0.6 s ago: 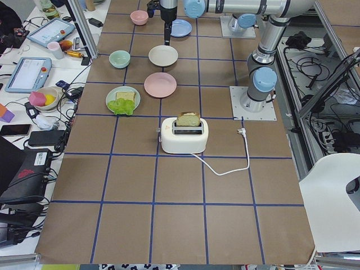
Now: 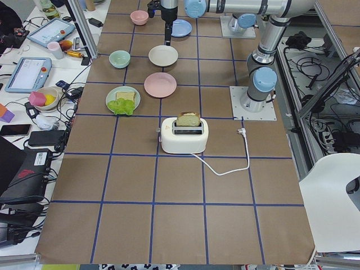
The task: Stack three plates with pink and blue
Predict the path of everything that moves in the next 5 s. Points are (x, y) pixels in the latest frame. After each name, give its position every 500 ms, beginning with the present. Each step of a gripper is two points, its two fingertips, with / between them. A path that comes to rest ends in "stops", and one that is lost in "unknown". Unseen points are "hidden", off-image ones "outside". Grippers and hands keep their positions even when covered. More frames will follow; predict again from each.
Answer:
pink plate: (160, 84) (160, 84) (160, 84) (160, 84) (160, 84) (160, 84) (160, 84) (160, 84) (160, 84) (161, 80) (162, 69)
left gripper: (168, 46)/(168, 43) (167, 46)/(167, 43) (167, 46)/(167, 43) (168, 49)/(167, 46) (169, 53)/(168, 51) (168, 60)/(167, 57) (164, 72)/(164, 69) (163, 72)/(163, 70) (162, 73)/(162, 71) (162, 70)/(162, 68) (163, 59)/(163, 57)

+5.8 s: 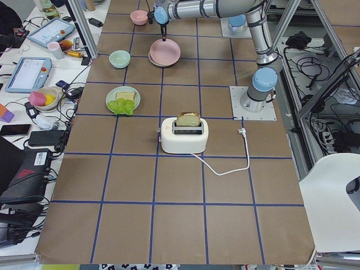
blue plate: hidden hidden (168, 17) (167, 23) (165, 33) (164, 44) (163, 51) stops
right gripper: outside outside (168, 9)/(168, 7) (168, 14)/(168, 12) (168, 24)/(168, 22) (167, 34)/(167, 32) (164, 36)/(164, 34) (157, 29)/(157, 26) (159, 28)/(159, 26) stops

